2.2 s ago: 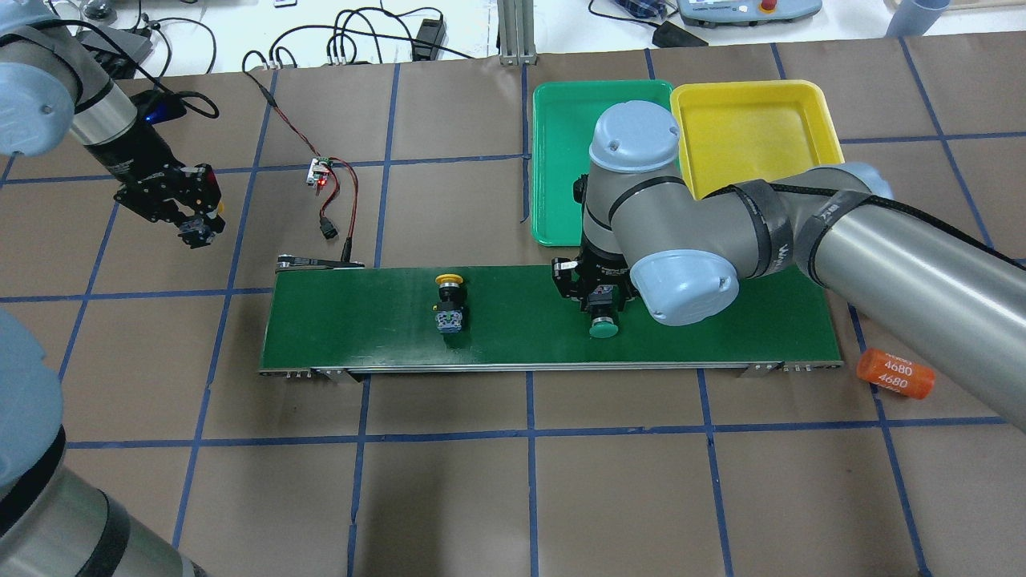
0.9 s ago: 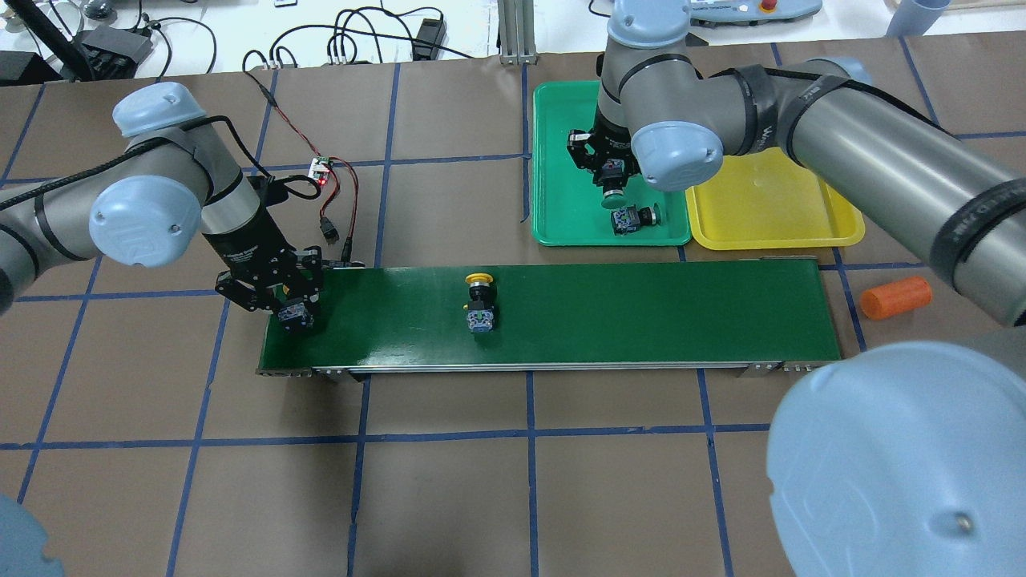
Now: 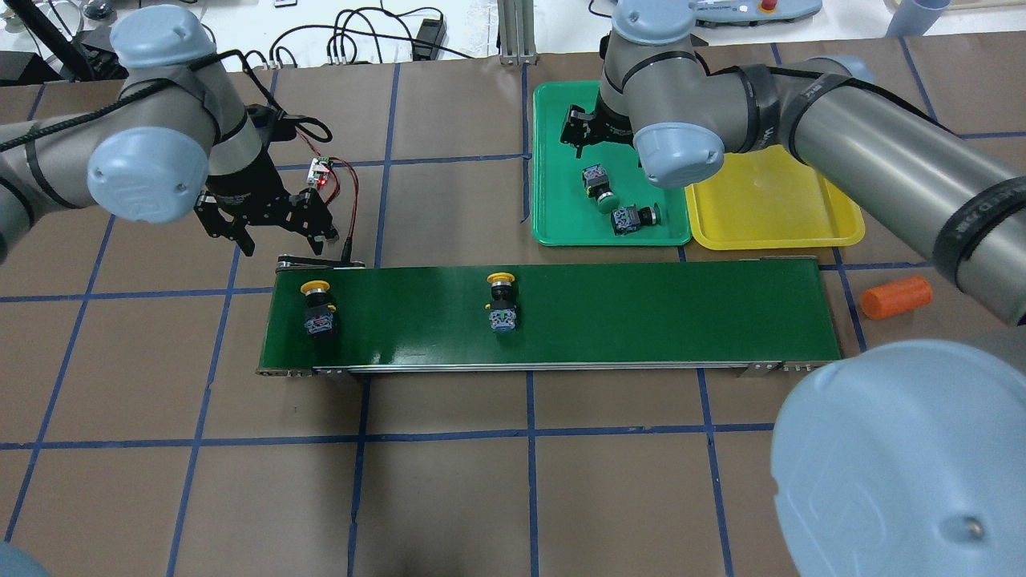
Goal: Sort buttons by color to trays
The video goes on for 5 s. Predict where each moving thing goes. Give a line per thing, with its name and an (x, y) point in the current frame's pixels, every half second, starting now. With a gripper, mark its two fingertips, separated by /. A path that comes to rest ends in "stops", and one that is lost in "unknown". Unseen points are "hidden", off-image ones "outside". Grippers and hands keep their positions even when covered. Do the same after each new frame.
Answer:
yellow push button: (502, 303) (514, 303) (524, 303) (535, 302) (547, 301) (557, 303) (566, 306) (581, 290) (698, 202) (777, 176) (787, 170)
yellow push button: (319, 309) (331, 309) (341, 309) (352, 309) (364, 309) (375, 309) (386, 309) (394, 309) (409, 308) (421, 308) (431, 308)
robot's left gripper: (254, 253)/(317, 252) (228, 203)/(298, 199) (219, 197)/(291, 192) (226, 201)/(300, 196) (261, 210)/(341, 206) (254, 209)/(335, 203) (249, 205)/(329, 198) (243, 203)/(323, 195) (234, 201)/(314, 193) stops
robot's right gripper: (583, 154)/(638, 163) (606, 193)/(673, 203) (608, 253)/(678, 262) (569, 267)/(637, 271) (537, 285)/(602, 285) (533, 304)/(594, 302) (556, 304)/(583, 304) (580, 269)/(603, 269) (694, 186)/(718, 189) (774, 164)/(796, 165) (778, 157)/(799, 158)

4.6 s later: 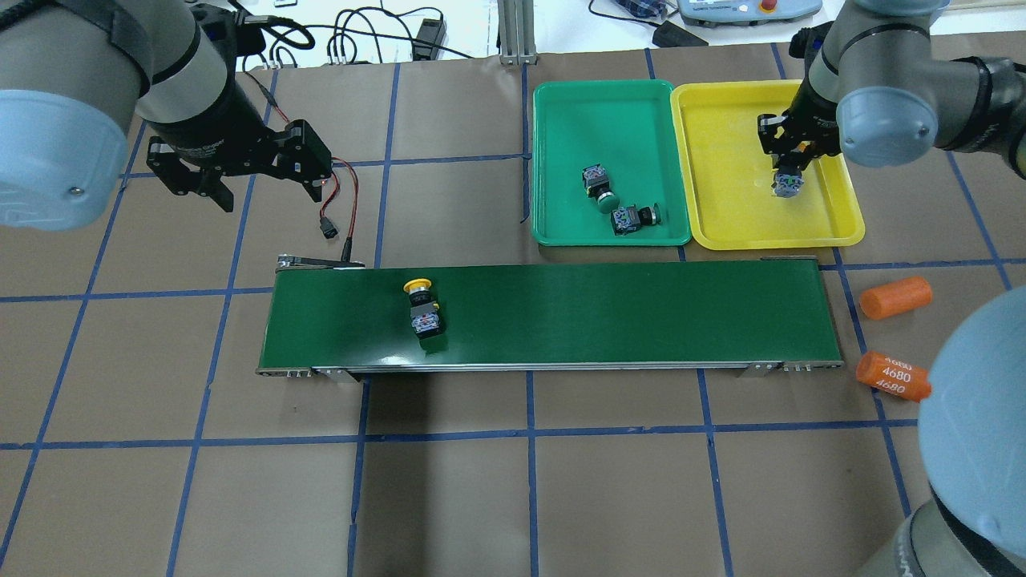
yellow push button: (423, 308) (433, 308) (443, 308) (460, 307) (472, 306) (483, 306) (494, 306) (506, 307) (520, 308) (529, 307) (559, 286)
robot's right gripper: (777, 163)/(799, 164) (777, 157)/(798, 157) (767, 150)/(813, 151) (745, 124)/(812, 127) (650, 160)/(726, 157) (591, 237)/(661, 232) (531, 269)/(596, 264) (495, 290)/(558, 284) (495, 303)/(555, 296) (507, 307)/(556, 302) (533, 294)/(560, 292)

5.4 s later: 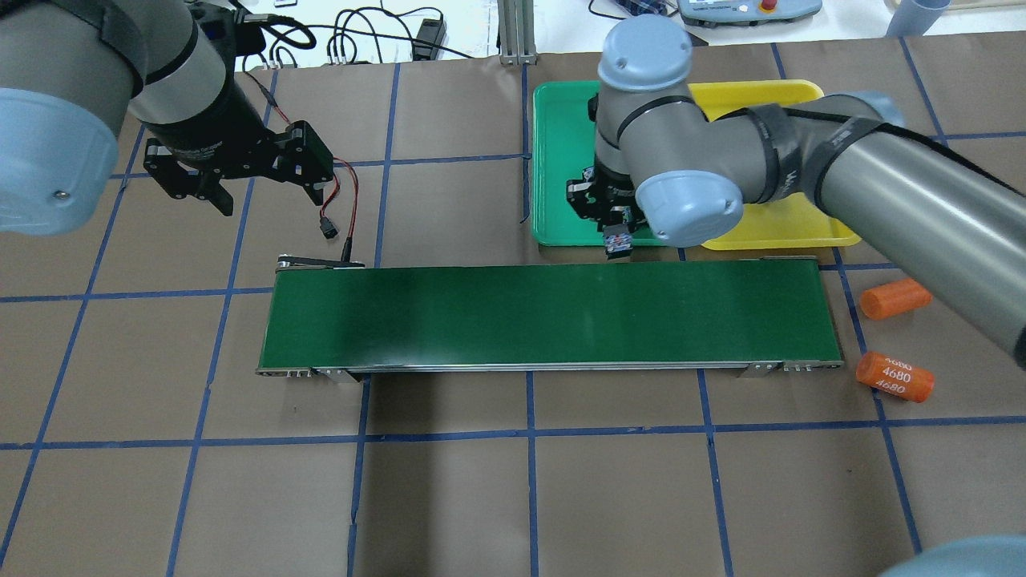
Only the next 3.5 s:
yellow push button: (616, 232) (679, 181) (736, 150) (734, 159) (733, 169) hidden hidden hidden
robot's right gripper: (602, 226)/(629, 227) (680, 148)/(707, 148) (726, 144)/(751, 143) (724, 138)/(777, 135) (735, 140)/(810, 140) (701, 207)/(791, 205) (693, 240)/(780, 236) (722, 227)/(814, 228)

